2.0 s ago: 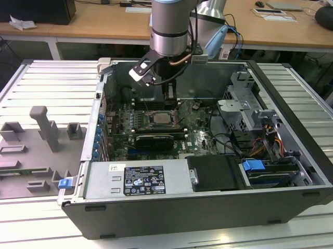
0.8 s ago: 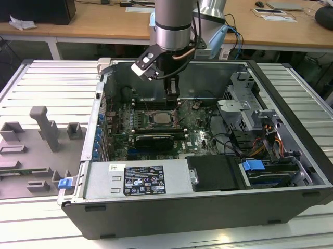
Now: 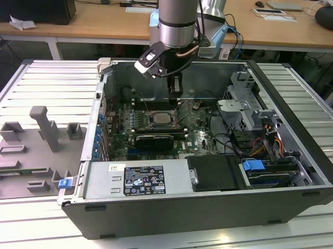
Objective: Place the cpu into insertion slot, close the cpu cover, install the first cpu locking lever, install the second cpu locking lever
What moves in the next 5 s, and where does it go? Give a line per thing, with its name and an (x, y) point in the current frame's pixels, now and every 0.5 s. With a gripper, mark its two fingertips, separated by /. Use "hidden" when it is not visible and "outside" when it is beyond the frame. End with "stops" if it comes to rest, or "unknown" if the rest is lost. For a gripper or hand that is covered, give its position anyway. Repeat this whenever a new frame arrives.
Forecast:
gripper: (173, 105)/(173, 105) (173, 104)/(173, 104) (173, 104)/(173, 103) (175, 103)/(175, 103) (176, 102)/(176, 102) (179, 102)/(179, 102) (180, 102)/(180, 102) (182, 102)/(182, 102) (184, 102)/(184, 102) stops

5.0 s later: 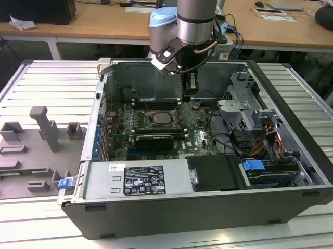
gripper: (186, 102)/(186, 102) (187, 102)/(187, 102) (187, 103)/(187, 102) (187, 103)/(187, 103) (187, 103)/(187, 103) (188, 103)/(188, 103) (190, 103)/(190, 103) (191, 104)/(191, 104) (192, 104)/(192, 104) (195, 104)/(195, 104) (196, 107)/(196, 107)

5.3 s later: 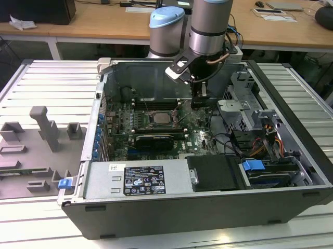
gripper: (195, 108)/(195, 108) (191, 108)/(191, 108) (191, 108)/(191, 108) (190, 108)/(190, 108) (190, 108)/(190, 108) (189, 109)/(189, 108) (188, 109)/(188, 108) (188, 109)/(188, 108) stops

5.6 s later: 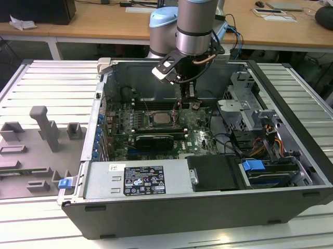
metal CPU socket cover: (175, 112) (174, 112) (174, 112) (174, 112) (173, 112) (171, 113) (168, 115) (165, 117) (163, 118) stops
gripper: (185, 109)/(185, 108) (184, 109)/(184, 109) (183, 109)/(183, 109) (183, 109)/(183, 109) (182, 109)/(182, 109) (181, 109)/(181, 109) (180, 109)/(180, 109) (180, 109)/(180, 109) (178, 109)/(178, 109) stops

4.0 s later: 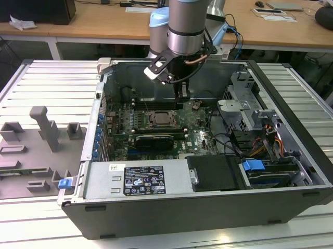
gripper: (178, 109)/(178, 109) (177, 109)/(177, 109) (176, 109)/(176, 109) (174, 109)/(174, 109) (173, 110)/(173, 109) (171, 110)/(171, 110) (168, 112)/(168, 112) (165, 115)/(165, 115) (162, 116)/(162, 116) (158, 118)/(158, 118) (157, 119)/(157, 119)

